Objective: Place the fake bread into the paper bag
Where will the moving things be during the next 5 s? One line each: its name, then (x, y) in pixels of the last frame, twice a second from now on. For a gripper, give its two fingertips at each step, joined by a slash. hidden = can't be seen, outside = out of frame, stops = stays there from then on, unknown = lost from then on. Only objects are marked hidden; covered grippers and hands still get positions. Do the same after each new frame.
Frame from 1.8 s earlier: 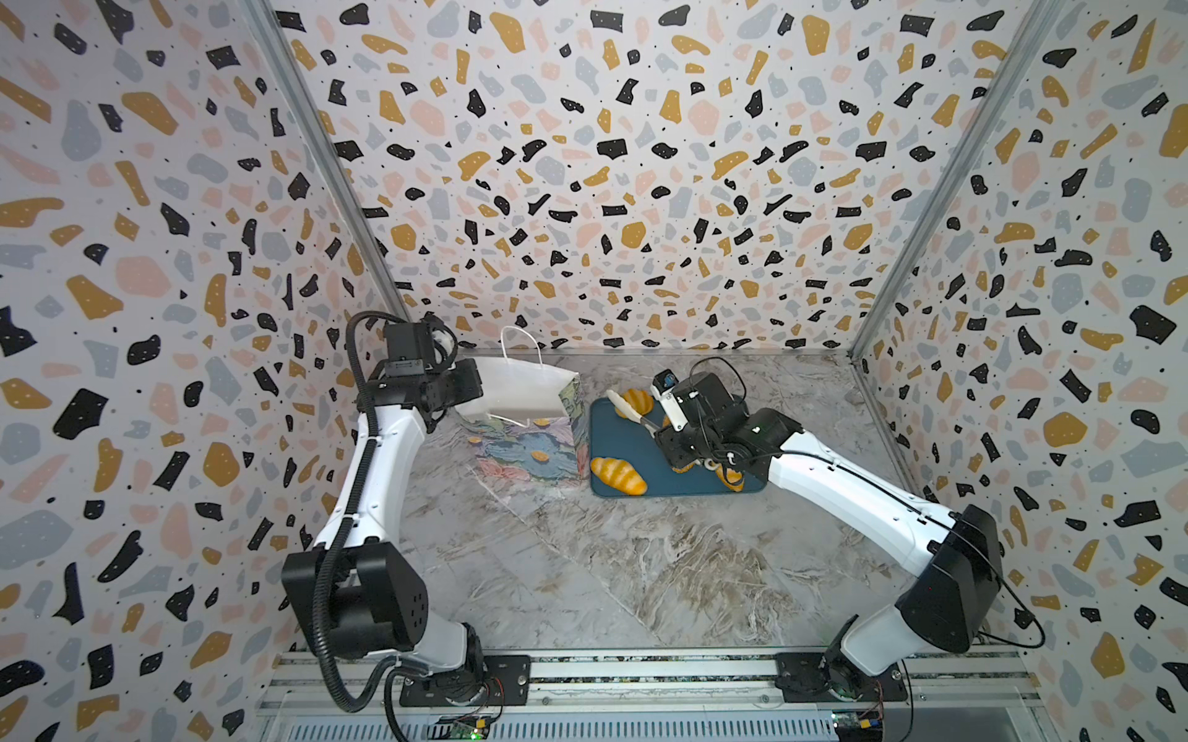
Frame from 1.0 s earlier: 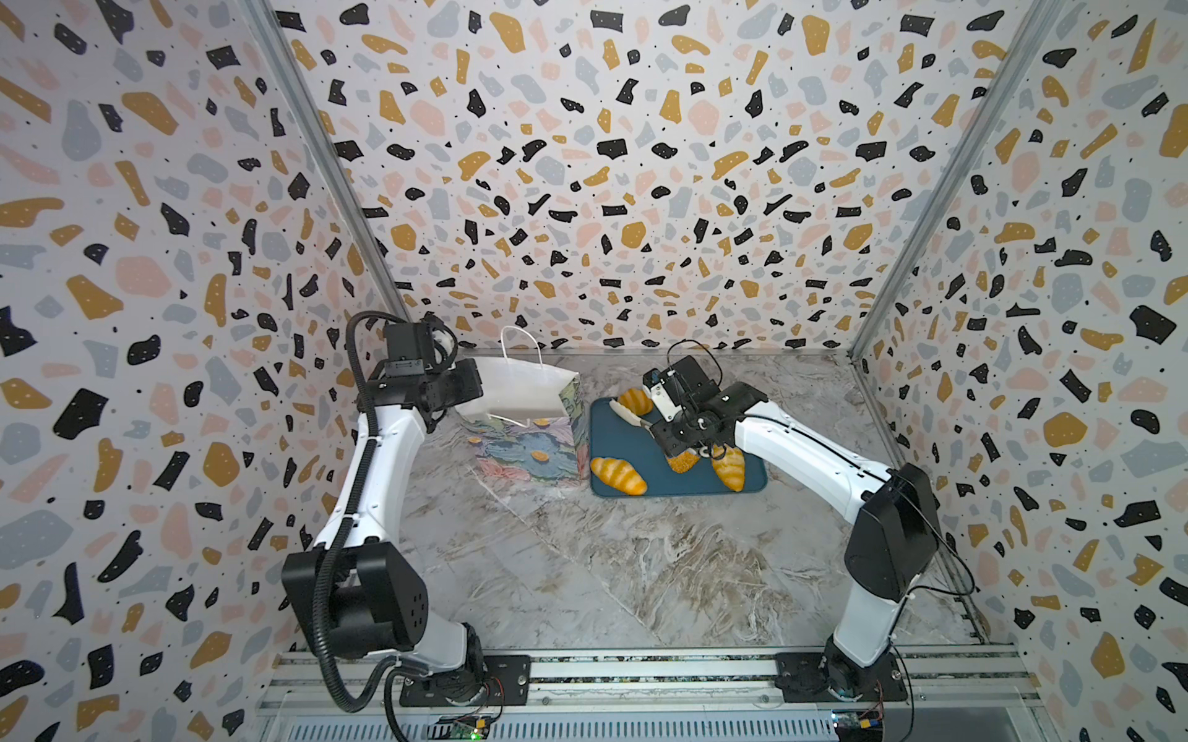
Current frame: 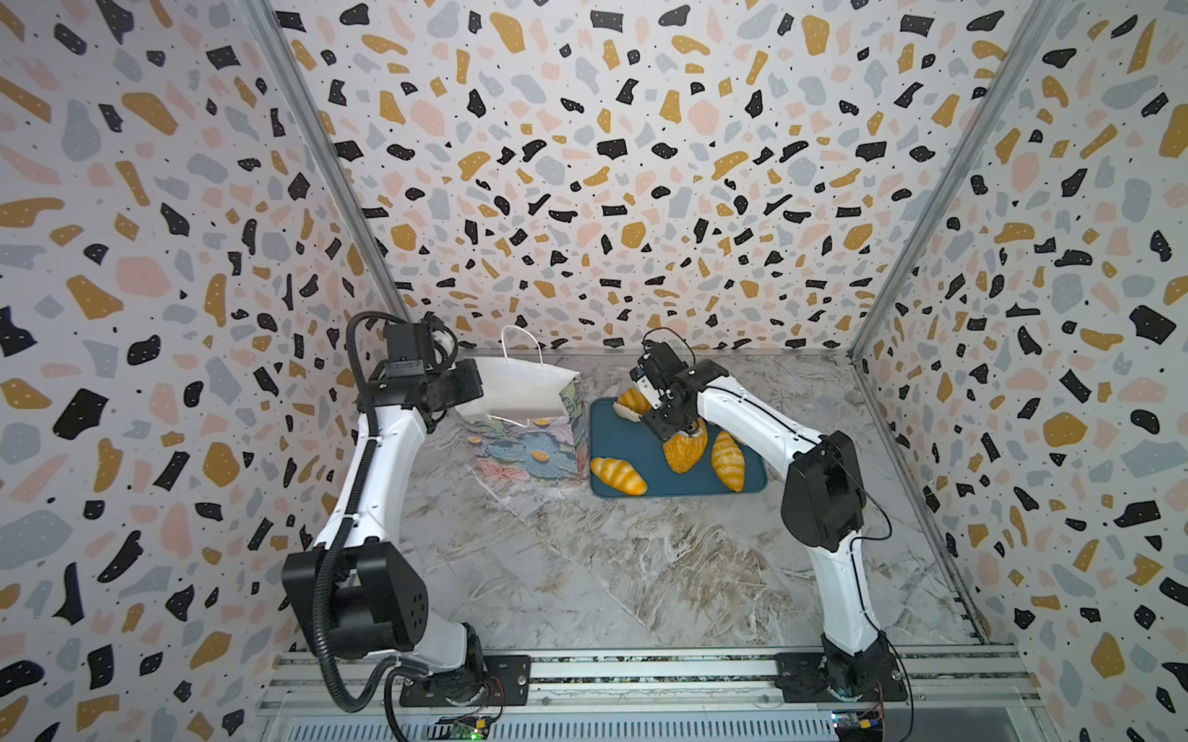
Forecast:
small round striped bread: (635, 403) (635, 403) (635, 403) (635, 403) (636, 406) (633, 410) (622, 404) (630, 404) (634, 393) (630, 370) (611, 346)
robot's right gripper: (656, 431)/(677, 415) (651, 431)/(672, 415) (651, 432)/(671, 416) (651, 432)/(667, 419) (654, 434)/(668, 424) (653, 441)/(668, 431) (641, 441)/(657, 432) (651, 451)/(667, 443) (653, 444)/(670, 437) (651, 427)/(667, 420) (635, 391)/(652, 383)

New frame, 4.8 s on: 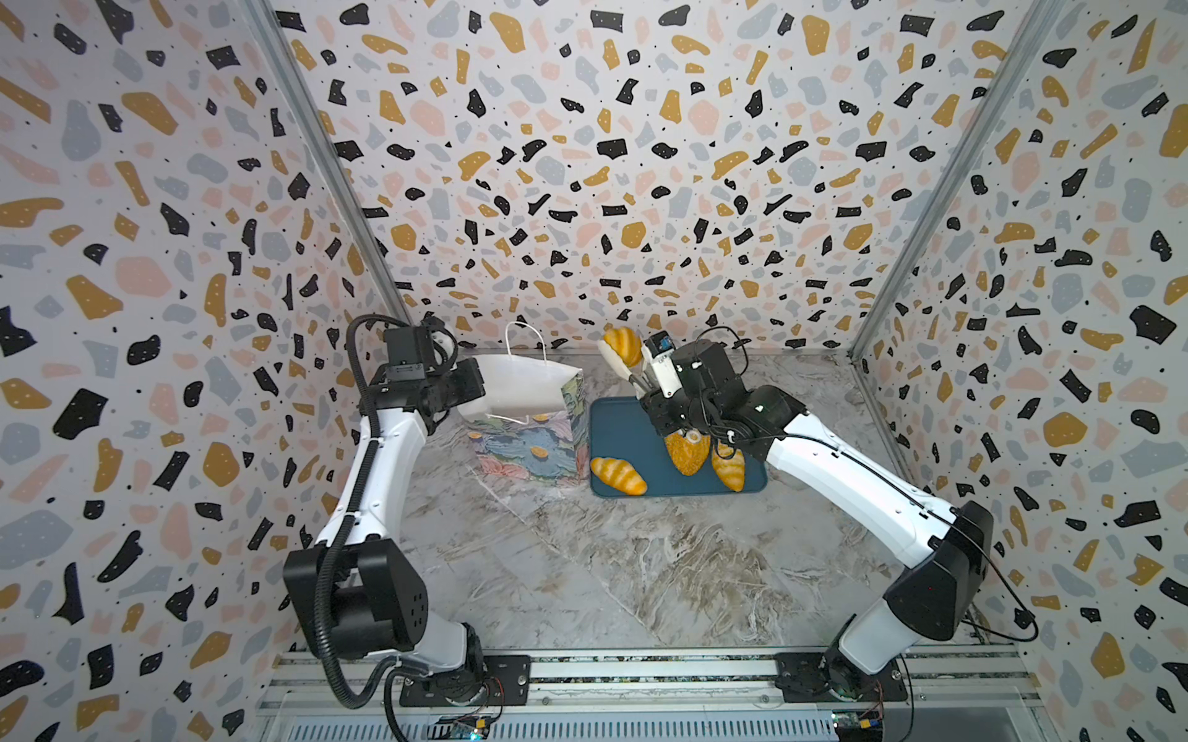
small round striped bread: (624, 347) (592, 344) (561, 342) (529, 339) hidden hidden hidden hidden hidden hidden hidden
robot's right gripper: (642, 402)/(658, 395) (620, 399)/(636, 391) (597, 401)/(614, 392) (559, 404)/(576, 393) (549, 425)/(568, 413) (544, 432)/(570, 417) (551, 430)/(578, 414) (595, 438)/(624, 421) (619, 459)/(646, 438) (632, 482)/(656, 458) (655, 489)/(678, 466)

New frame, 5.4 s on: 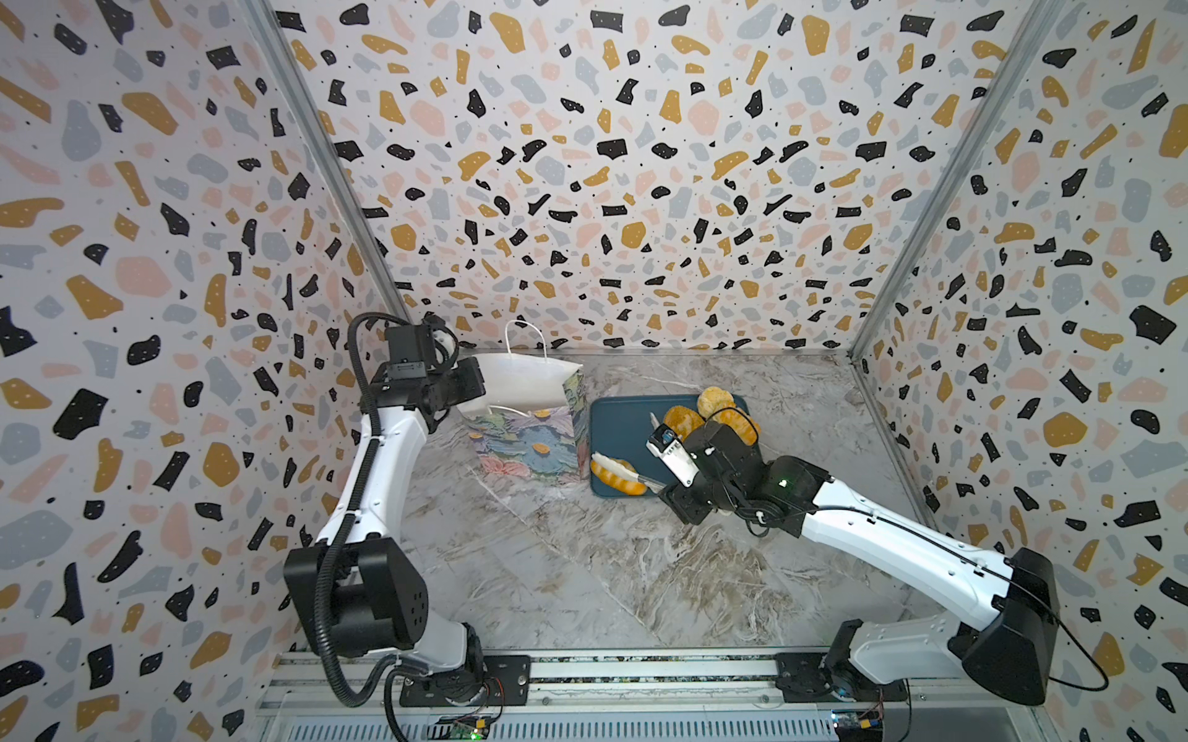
striped croissant: (618, 477) (618, 477) (618, 477) (618, 477) (618, 477) (618, 476) (619, 474) (622, 472) (625, 467) (626, 457) (627, 442)
robot's right gripper: (661, 495)/(684, 472) (662, 501)/(684, 479) (666, 503)/(687, 483) (665, 503)/(687, 483) (661, 512)/(681, 493) (656, 510)/(675, 492) (654, 506)/(668, 492) (657, 506)/(666, 497) (658, 499)/(666, 492) (659, 495)/(667, 487) (660, 484)/(668, 477)

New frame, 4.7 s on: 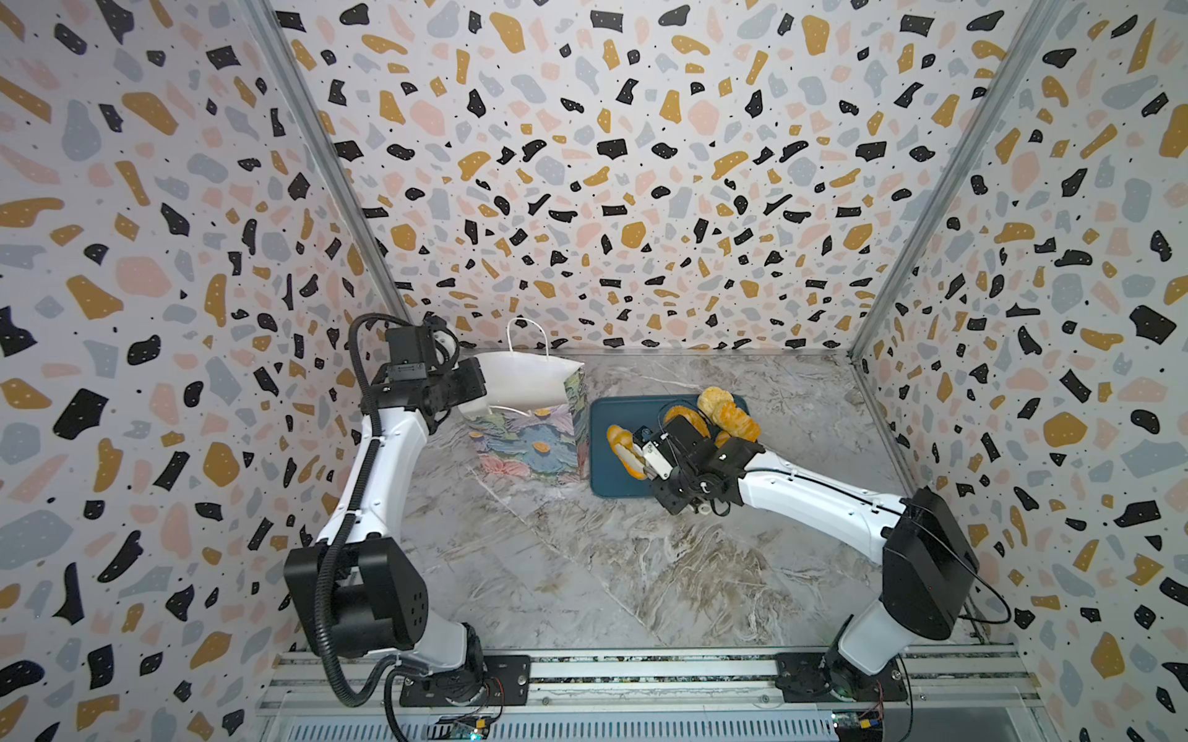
striped croissant: (626, 453) (628, 435) (619, 415) (607, 395) (598, 374) (577, 363) (548, 360) (530, 366) (522, 377) hidden hidden
robot's right gripper: (660, 491)/(667, 484) (661, 479)/(669, 473) (649, 460)/(658, 454) (640, 446)/(650, 439) (633, 429)/(643, 422) (614, 423)/(623, 415) (586, 417)/(596, 408) (571, 421)/(582, 410) (560, 428)/(578, 410) (563, 431)/(584, 410) (599, 429)/(623, 408)

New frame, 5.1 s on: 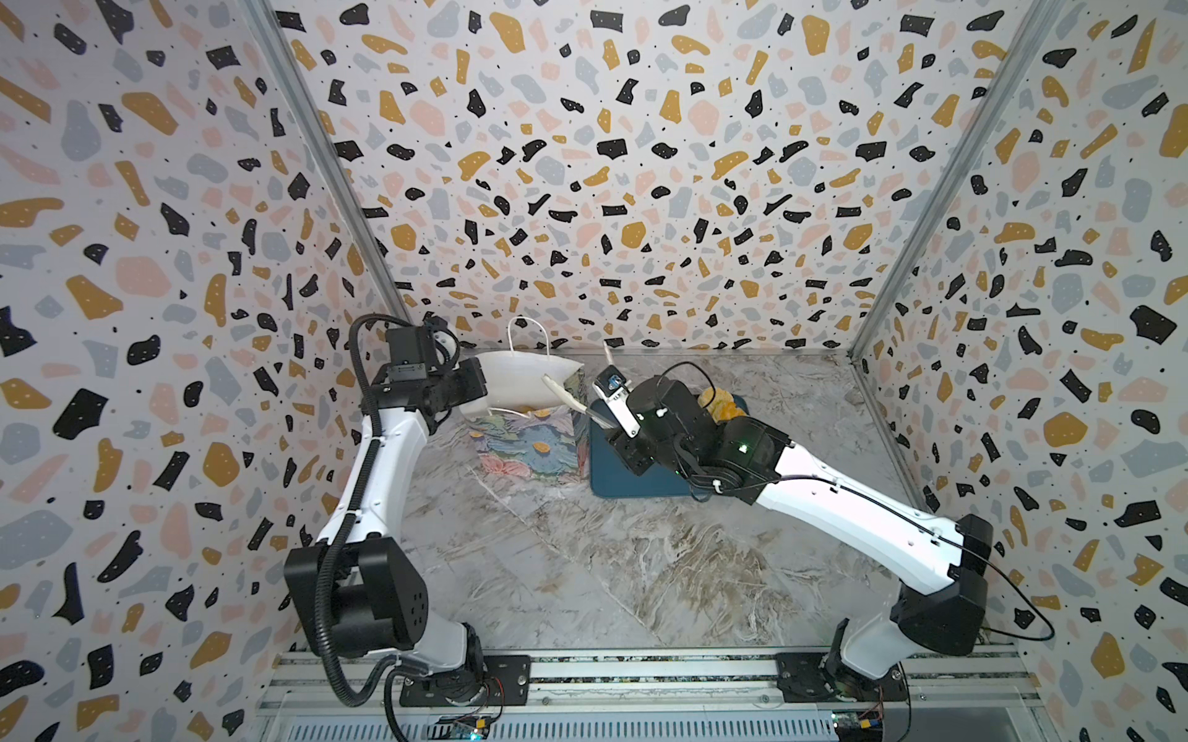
robot's right gripper: (608, 432)/(633, 412) (671, 437)/(698, 422) (700, 455)/(727, 443) (712, 468)/(741, 459) (707, 483)/(737, 477) (697, 474)/(729, 468) (691, 469)/(722, 464) (689, 472)/(719, 467) (683, 471)/(713, 466) stops

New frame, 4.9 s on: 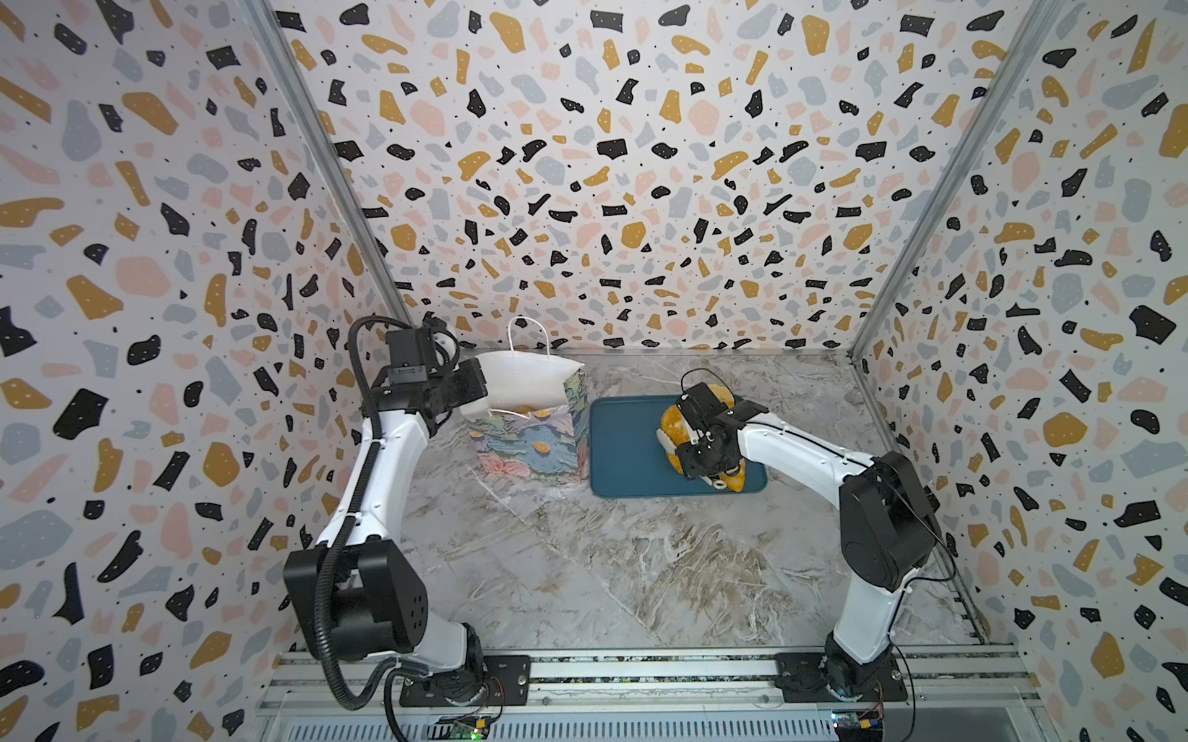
large oval golden loaf: (681, 438) (682, 440) (679, 440) (676, 427) (669, 415) (656, 394) (637, 372) (612, 348) (579, 333) (539, 336) (514, 343)
robot's right gripper: (687, 470)/(710, 465) (689, 469)/(708, 466) (690, 477)/(708, 473) (685, 468)/(703, 464) (678, 457)/(696, 453) (667, 443)/(685, 439) (650, 427)/(668, 422) (630, 406)/(649, 399) (601, 396)/(620, 387) (570, 395)/(588, 383) (551, 403)/(567, 389)

